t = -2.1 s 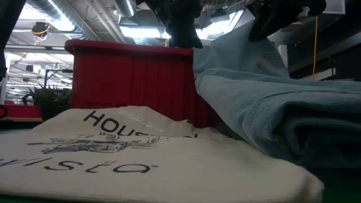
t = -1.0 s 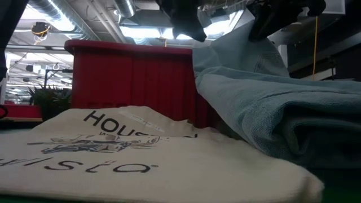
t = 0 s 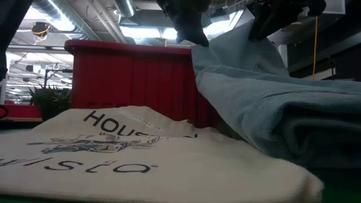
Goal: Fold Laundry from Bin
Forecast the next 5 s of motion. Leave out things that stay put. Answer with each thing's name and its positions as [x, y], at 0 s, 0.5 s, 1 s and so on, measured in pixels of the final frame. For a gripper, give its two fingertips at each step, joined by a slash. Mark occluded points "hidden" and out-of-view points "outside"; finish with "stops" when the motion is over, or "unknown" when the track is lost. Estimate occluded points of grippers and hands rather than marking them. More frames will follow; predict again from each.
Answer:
light blue jeans: [276, 101] [273, 94] [272, 94] [275, 103] stops
robot's left gripper: [209, 44]/[209, 44] [213, 12]/[213, 11] [227, 13]/[227, 13] [237, 61]/[238, 60] [242, 23]/[246, 15] [233, 7]/outside [213, 41]/[219, 35] [207, 56]/[214, 51] [216, 50]/[223, 44] [215, 41]/[220, 35] [216, 41]/[222, 35]
robot's right gripper: [258, 36]/[251, 36] [262, 11]/[255, 12] [257, 1]/[252, 3] [252, 21]/[245, 24] [257, 17]/[250, 20] [276, 22]/[267, 25] [289, 24]/[281, 25] stops

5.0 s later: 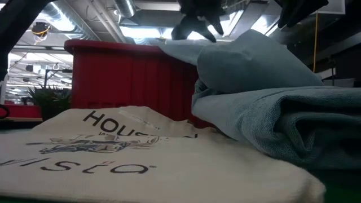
light blue jeans: [275, 103] [275, 103] [275, 103] [275, 103] [262, 89] [237, 82] [237, 95] stops
robot's left gripper: [216, 41]/[222, 35] [219, 50]/[225, 44] [223, 49]/[229, 44] [229, 42]/[229, 41] outside outside [42, 11]/outside outside [166, 7]/[168, 5] [160, 38]/[160, 37] [154, 50]/[152, 51]

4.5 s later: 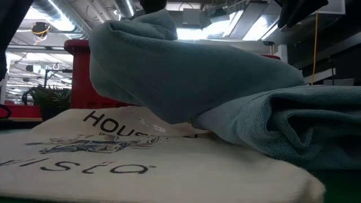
light blue jeans: [237, 95] [237, 95] [237, 95] [237, 95] [237, 96] [236, 98] [236, 99] [236, 103] stops
robot's left gripper: [160, 38]/[160, 37] [154, 50]/[152, 51] [156, 50]/[152, 51] [162, 52]/[158, 53] [165, 53]/[160, 51] [168, 48]/[163, 47] [171, 45]/[170, 45] [169, 31]/[169, 31] [168, 22]/[168, 22] [184, 28]/[184, 26] [179, 36]/[179, 32]
robot's right gripper: [289, 24]/[281, 24] [289, 24]/[281, 24] [286, 23]/[278, 23] [286, 29]/[278, 29] stops

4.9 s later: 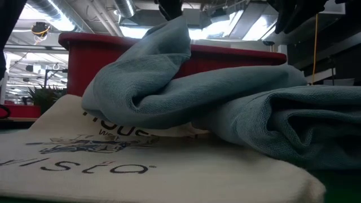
light blue jeans: [236, 103] [236, 104] [236, 105] [233, 106] [227, 108] [226, 108] [235, 106] [241, 104] [232, 102] [223, 100] [209, 102]
red plastic bin: [170, 87] [170, 87] [170, 87] [170, 87] [170, 88] [171, 91] [172, 94] [173, 97] stops
cream printed shirt: [145, 157] [145, 157] [145, 157] [145, 158] [145, 159] [141, 158] [130, 155] [121, 153] stops
robot's left gripper: [182, 33]/[183, 30] [178, 42]/[178, 36] [174, 48]/[173, 44] [169, 33]/[169, 32] [141, 36]/[141, 36] [142, 59]/[142, 59] [143, 59]/[143, 59] [159, 30]/[159, 30] outside outside [68, 16]/[67, 16]
robot's right gripper: [286, 30]/[278, 30] [286, 30]/[278, 30] [286, 30]/[278, 30] [286, 30]/[278, 30] [283, 28]/[275, 28] [281, 28]/[273, 28] [282, 27]/[274, 28] [286, 24]/[277, 26] [292, 44]/[282, 44] [296, 52]/[285, 52] [284, 45]/[272, 48]

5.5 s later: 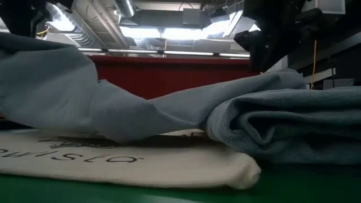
light blue jeans: [189, 110] [190, 112] [192, 114] [199, 114] [200, 114] [200, 114] [200, 114] [199, 114] [199, 114] [199, 114] [205, 113]
robot's left gripper: [27, 54]/[26, 53] [32, 53]/[31, 53] [36, 54]/[33, 51] [87, 43]/[90, 36] [110, 58]/[115, 55] [139, 104]/[142, 103] [147, 111]/[147, 111] [140, 107]/[140, 107] stops
robot's right gripper: [262, 69]/[252, 70] [266, 82]/[256, 83] [241, 81]/[241, 80] [227, 66]/[227, 66] [227, 67]/[227, 67] [227, 67]/[227, 67] [227, 67]/[227, 67] [227, 69]/[226, 67] [226, 47]/[220, 46] [276, 69]/[262, 67] [329, 133]/[306, 131]

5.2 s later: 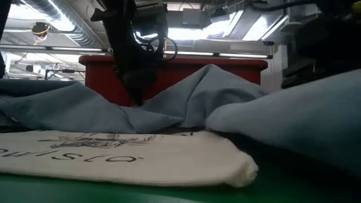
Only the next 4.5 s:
robot's left gripper: [141, 104]/[141, 104] [138, 105]/[138, 105] [140, 93]/[142, 94] [158, 72]/[162, 69] [160, 71]/[164, 68] [177, 60]/[182, 56] [170, 65]/[175, 62] [119, 87]/[120, 88] [106, 108]/[105, 111] [110, 113]/[108, 116]
robot's right gripper: outside/[337, 134] outside outside outside/[323, 64] [355, 58]/[308, 62] [349, 59]/[305, 62] [349, 59]/[305, 62] [342, 60]/[300, 62] stops

